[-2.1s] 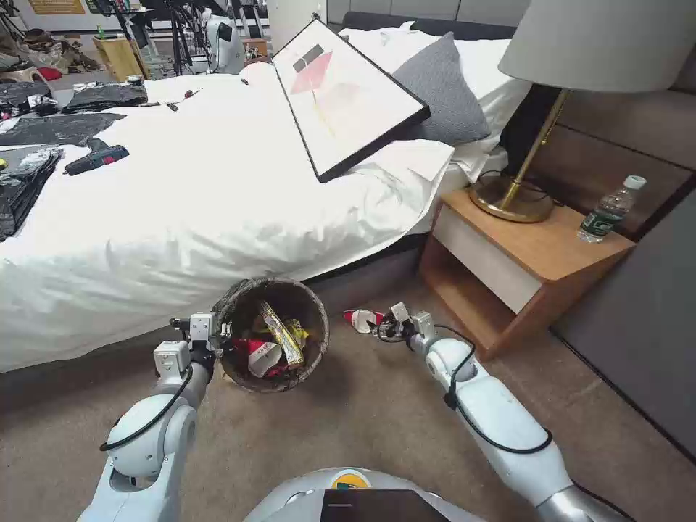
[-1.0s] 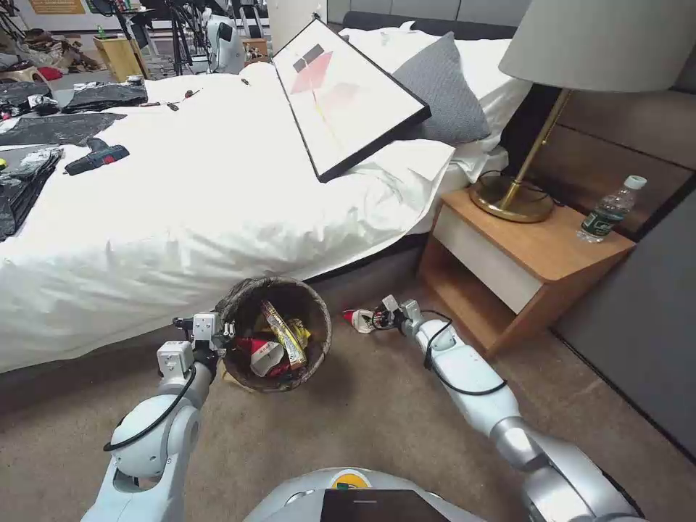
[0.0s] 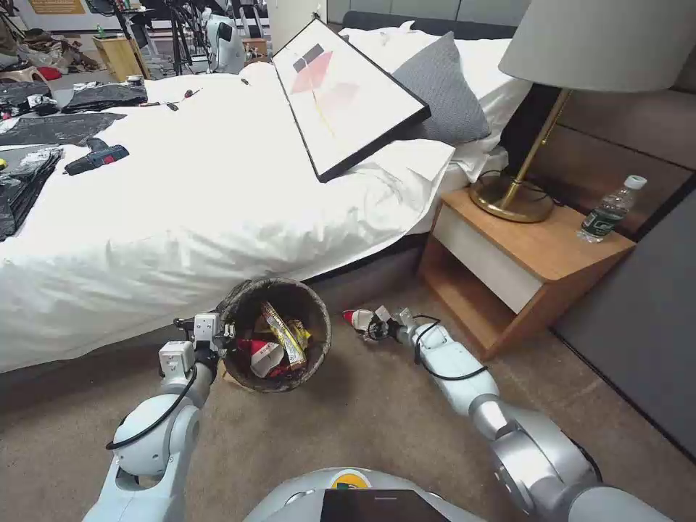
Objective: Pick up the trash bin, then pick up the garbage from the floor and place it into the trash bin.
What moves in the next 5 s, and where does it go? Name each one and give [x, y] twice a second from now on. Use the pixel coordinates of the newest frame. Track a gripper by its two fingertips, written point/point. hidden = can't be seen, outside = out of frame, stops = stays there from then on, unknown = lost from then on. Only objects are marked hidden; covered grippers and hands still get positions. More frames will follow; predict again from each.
red and white paper carton: [365, 321] [365, 321] [365, 321] [364, 321] [365, 318] [367, 314] [368, 303] [368, 290] [368, 278] [346, 285] [318, 297]
robot's right gripper: [374, 313]/[355, 330] [376, 313]/[357, 328] [378, 315]/[358, 329] [380, 318]/[361, 328] [372, 319]/[364, 323] [368, 320]/[367, 320] [379, 319]/[379, 319] [403, 313]/[402, 314] [388, 285]/[387, 286] [317, 298]/[316, 299] [285, 318]/[284, 319]

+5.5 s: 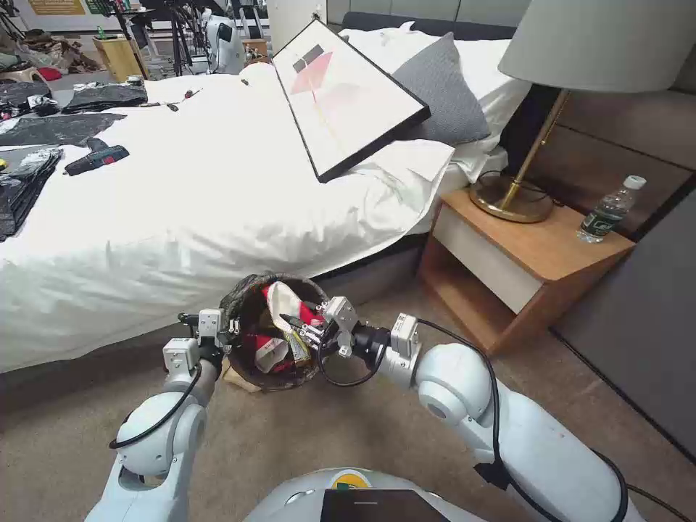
red and white paper carton: [290, 309] [293, 323] [295, 338] [296, 349] [294, 348] [291, 347] stops
crumpled brown paper bag: [246, 371] [246, 371] [246, 371] [246, 371] hidden hidden hidden [309, 353] [333, 352] [356, 353] [377, 357]
robot's right gripper: [294, 308]/[285, 320] [306, 293]/[280, 326] [359, 255]/[321, 285] [445, 266]/[402, 278] [463, 290]/[416, 303] [474, 298]/[426, 310] [479, 301]/[431, 312] [482, 302]/[434, 312] [480, 305]/[433, 315] stops

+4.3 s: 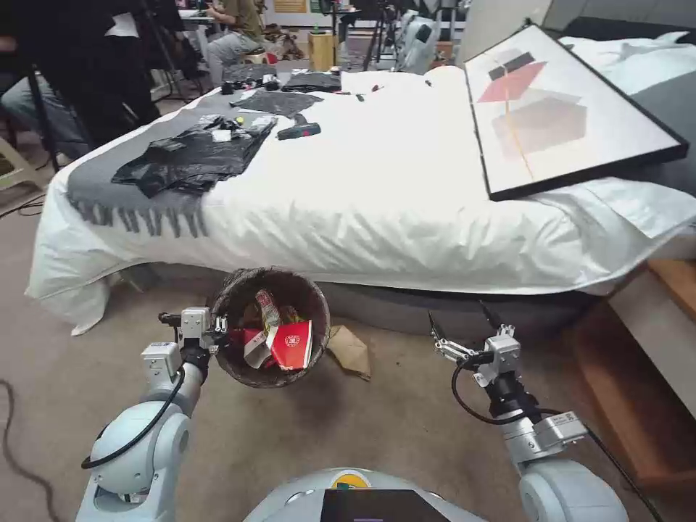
crumpled brown paper bag: [348, 351] [369, 356] [390, 360] [407, 363] [407, 363] [407, 363] [407, 363] [406, 363] [406, 362] [401, 362] [396, 362]
robot's right gripper: [478, 305]/[431, 315] [476, 306]/[429, 316] [477, 309]/[431, 317] [463, 320]/[424, 319] [441, 337]/[409, 334] [433, 359]/[402, 355] [430, 360]/[400, 357] [429, 364]/[400, 360] [427, 367]/[397, 363] [422, 371]/[393, 367] [410, 369]/[392, 367]

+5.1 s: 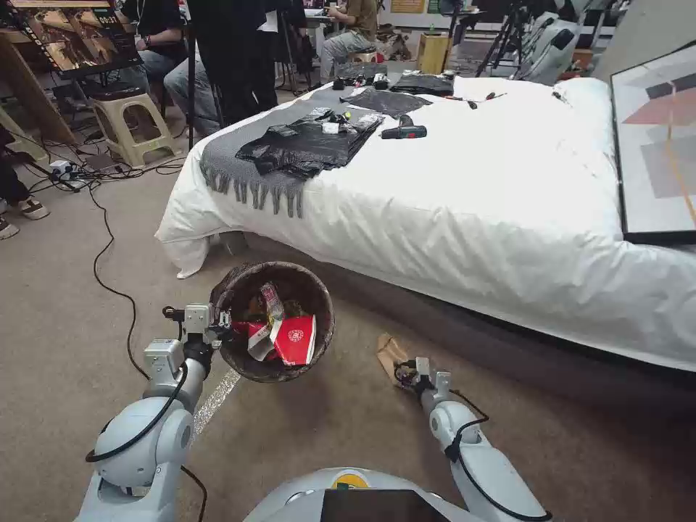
round trash bin with dark liner: [273, 322] [274, 322] [276, 323] [277, 325] [278, 328] [279, 330] [280, 330] [281, 331] [283, 332] [282, 332] [275, 331]
crumpled brown paper bag: [396, 362] [402, 356] [396, 321] [370, 295] [322, 300] [299, 316] [295, 328] [292, 339] [293, 341] [291, 339] [284, 338]
robot's left gripper: [230, 295]/[231, 295] [231, 295]/[232, 295] [233, 296]/[234, 296] [234, 298]/[236, 298] [237, 300]/[238, 300] [239, 302]/[240, 302] [239, 302]/[240, 302] [243, 304]/[244, 304] [243, 307]/[244, 307] [243, 307]/[244, 307] [237, 306]/[239, 306]
robot's right gripper: [408, 367]/[394, 366] [406, 361]/[406, 361] [413, 325]/[413, 325] [377, 305]/[376, 305] [330, 310]/[330, 310] [291, 320]/[291, 320] [297, 304]/[280, 319] [317, 293]/[282, 322] [346, 269]/[308, 293] [361, 268]/[322, 287] [433, 264]/[387, 277]

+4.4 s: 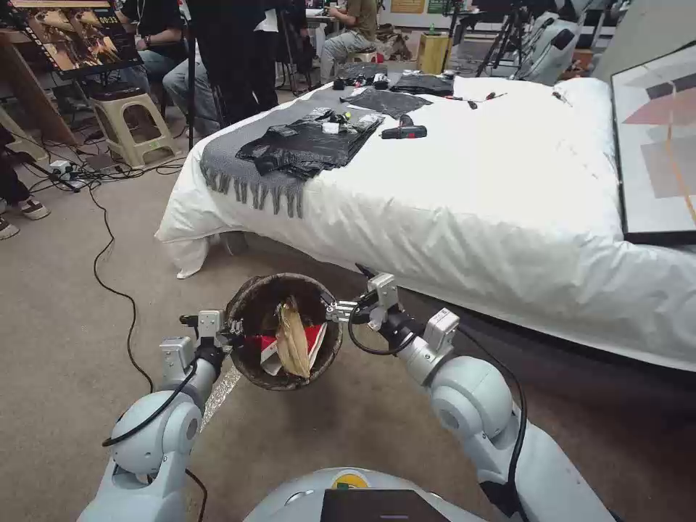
round trash bin with dark liner: [284, 332] [277, 331] [270, 330] stops
red and white paper carton: [304, 346] [297, 345] [290, 344] stops
crumpled brown paper bag: [293, 339] [285, 338] [277, 337] stops
robot's left gripper: [244, 307]/[245, 307] [239, 306]/[241, 306] [227, 306]/[228, 306] [220, 306]/[221, 306] stops
robot's right gripper: [355, 268]/[317, 289] [415, 259]/[372, 275] [471, 291]/[423, 301] [491, 311]/[440, 318] [495, 313]/[444, 319] [490, 314]/[439, 321] [488, 315]/[438, 322] stops

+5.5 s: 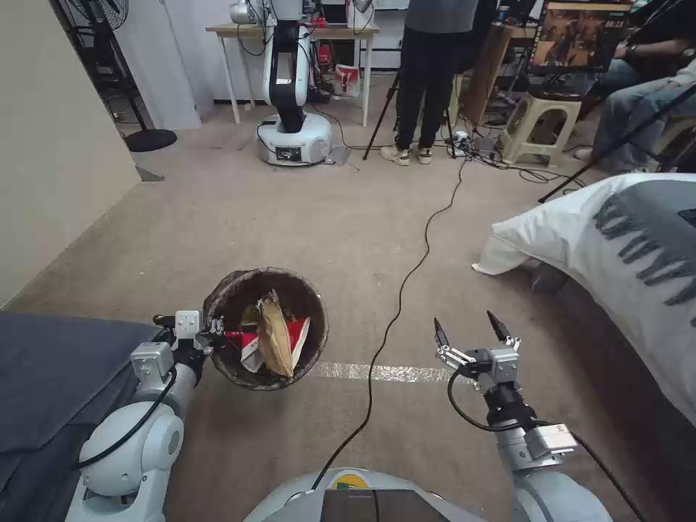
round trash bin with dark liner: [266, 329] [269, 347] [272, 364] [274, 372] [275, 377] [275, 381] [268, 382] stops
red and white paper carton: [288, 341] [292, 357] [296, 373] [297, 381] [298, 387] [297, 391] [290, 390] stops
crumpled brown paper bag: [274, 335] [277, 352] [281, 369] [283, 374] [285, 376] [285, 378] [281, 378] stops
robot's left gripper: [222, 304]/[224, 304] [232, 318]/[234, 318] [227, 339]/[229, 339] [231, 359]/[233, 359] [238, 360]/[239, 360] [232, 365]/[241, 362] [217, 365]/[250, 355] [208, 359]/[251, 347] [204, 352]/[248, 340] [181, 307]/[232, 303] [160, 313]/[218, 308]
robot's right gripper: [486, 315]/[436, 322] [487, 317]/[437, 322] [486, 321]/[437, 326] [486, 323]/[437, 328] [486, 325]/[436, 329] [482, 321]/[433, 327] [478, 320]/[429, 326] [476, 320]/[427, 326] [476, 316]/[427, 322] [488, 322]/[438, 324] [501, 329]/[448, 329]

